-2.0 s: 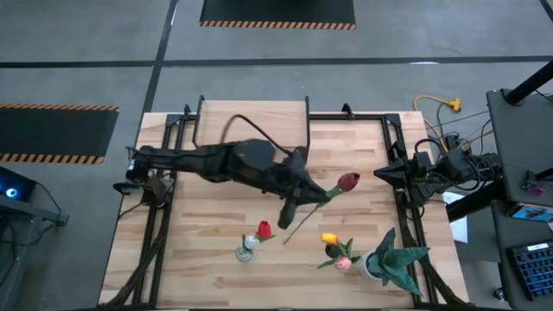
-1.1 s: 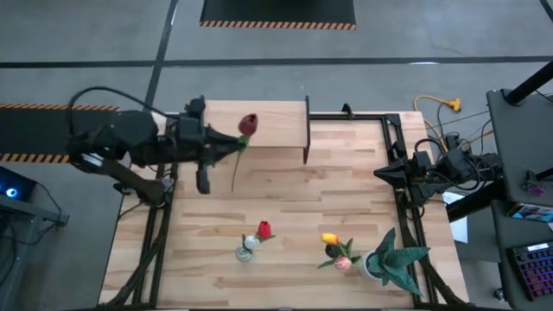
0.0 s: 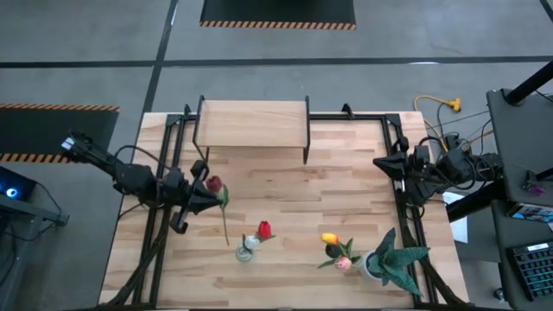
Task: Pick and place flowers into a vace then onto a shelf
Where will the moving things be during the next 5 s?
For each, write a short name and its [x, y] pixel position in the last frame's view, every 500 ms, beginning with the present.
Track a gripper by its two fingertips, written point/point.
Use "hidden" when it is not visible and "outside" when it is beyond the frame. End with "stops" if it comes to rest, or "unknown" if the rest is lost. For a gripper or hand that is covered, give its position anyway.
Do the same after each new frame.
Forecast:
dark red tulip: [220, 206] [223, 211] [232, 216] [235, 225] [239, 234] stops
robot's left gripper: [222, 199]/[222, 199] [225, 204]/[225, 204] [233, 209]/[233, 209] [240, 221]/[240, 221] [241, 228]/[241, 228] [243, 223]/[241, 229] [244, 219]/[239, 231] [233, 211]/[227, 224] [229, 215]/[225, 226] [228, 233]/[225, 242] [232, 238]/[229, 248]

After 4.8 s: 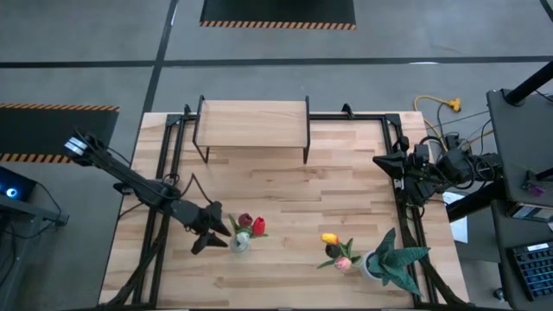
dark red tulip: [240, 231] [244, 233] [250, 238] [253, 239] [257, 241] [266, 235] [255, 199] [245, 164] [231, 122] [219, 86] [220, 91]
bright red tulip: [251, 233] [255, 236] [260, 244] [261, 247] [264, 249] [272, 239] [262, 200] [252, 162] [239, 118] [229, 82] [231, 87]
white tulip: [242, 239] [245, 242] [249, 247] [251, 249] [252, 248] [260, 244] [256, 208] [253, 173] [242, 132] [229, 97] [228, 101]
wide clear glass vase: [239, 244] [241, 246] [246, 250] [247, 250] [248, 249] [252, 251] [254, 221] [256, 192] [245, 154] [228, 121] [226, 123]
robot's left gripper: [231, 237]/[228, 247] [237, 238]/[233, 252] [246, 241]/[241, 258] [254, 239]/[250, 257] [254, 243]/[252, 255] [257, 246]/[255, 255] [257, 244]/[256, 250] [262, 195]/[262, 201] [243, 133]/[246, 138] [225, 105]/[230, 109] [223, 107]/[228, 111]

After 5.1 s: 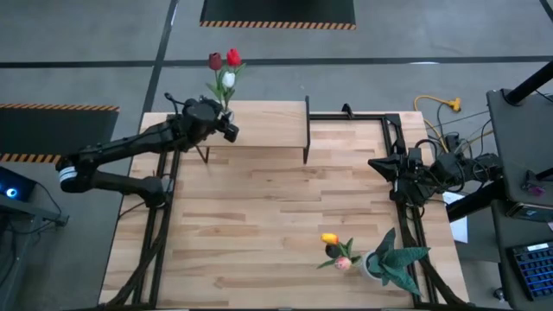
dark red tulip: [219, 91] [206, 90] stops
bright red tulip: [231, 87] [219, 85] stops
robot's left gripper: [223, 108]/[228, 111] [219, 106]/[232, 114] [210, 100]/[224, 109] [216, 124]/[222, 136] [211, 149]/[212, 152] [213, 161]/[213, 161] [213, 163]/[213, 163] [220, 166]/[219, 172] [239, 175]/[235, 185] [265, 177]/[260, 190] [282, 201]/[275, 217]
robot's right gripper: [368, 162]/[368, 162] [368, 162]/[368, 162] [368, 162]/[368, 162] [368, 162]/[368, 162] [368, 164]/[368, 164] [358, 171]/[359, 164] [356, 174]/[356, 164] stops

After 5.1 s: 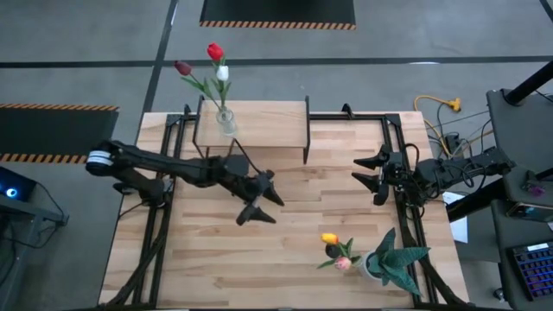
yellow tulip: [336, 245] [336, 245] [336, 245] [336, 245] [336, 245] [336, 245] [336, 245] [336, 245] [336, 246] [340, 237] [336, 210]
black tulip: [335, 255] [335, 255] [335, 255] [335, 255] [335, 255] [335, 255] [335, 255] [335, 255] [336, 256] [341, 247] [343, 220]
pink tulip: [345, 262] [345, 262] [345, 262] [345, 262] [345, 262] [345, 262] [345, 262] [345, 262] [345, 262] [350, 251] [351, 222]
slim clear glass vase: [346, 257] [346, 257] [346, 257] [346, 257] [346, 257] [346, 257] [346, 257] [347, 257] [348, 257] [350, 249] [344, 222]
robot's left gripper: [284, 204]/[276, 220] [294, 216]/[287, 231] [317, 226]/[311, 242] [339, 244]/[334, 260] [345, 241]/[339, 259] [349, 245]/[344, 264] [352, 245]/[348, 264] [362, 252]/[356, 270] [361, 254]/[357, 266] [362, 247]/[359, 258] [361, 223]/[358, 234]
robot's right gripper: [352, 173]/[353, 162] [357, 168]/[358, 157] [359, 166]/[360, 155] [361, 165]/[362, 154] [364, 164]/[365, 152] stops

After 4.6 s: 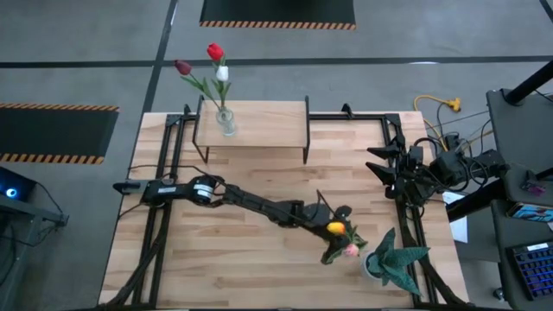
yellow tulip: [341, 234] [335, 204] [328, 174] [323, 145] [317, 117] [286, 113] [264, 111] stops
black tulip: [342, 244] [344, 214] [345, 183] [341, 149] [334, 114] [300, 113] [276, 110] stops
pink tulip: [352, 249] [351, 216] [350, 183] [343, 149] [333, 114] [303, 112] [283, 110] stops
slim clear glass vase: [350, 247] [343, 215] [336, 184] [323, 153] [306, 123] [288, 123] [275, 122] stops
robot's left gripper: [362, 242]/[358, 253] [358, 219]/[355, 230] [348, 175]/[349, 188] [328, 125]/[333, 136] [312, 106]/[318, 116] [285, 97]/[292, 104] [279, 100]/[286, 107] [276, 101]/[284, 108] [275, 101]/[284, 110] [272, 101]/[287, 115] [263, 105]/[277, 121]

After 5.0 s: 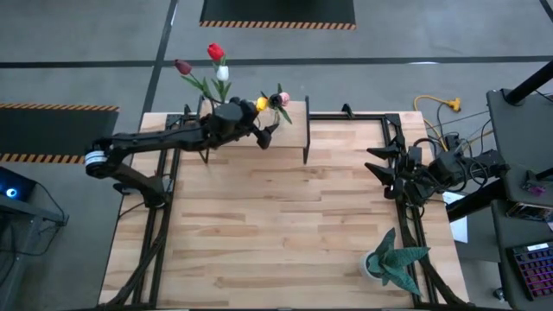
robot's left gripper: [263, 105]/[277, 121] [268, 120]/[280, 136] [279, 157]/[279, 158] [235, 168]/[235, 168] [217, 177]/[217, 177] [216, 178]/[216, 178] [217, 178]/[217, 178] [219, 184]/[219, 184] stops
robot's right gripper: [365, 163]/[366, 151] [365, 163]/[366, 151] [365, 164]/[366, 152] [364, 164]/[366, 152] [361, 168]/[363, 156] [356, 187]/[355, 184] [350, 182]/[350, 182] stops

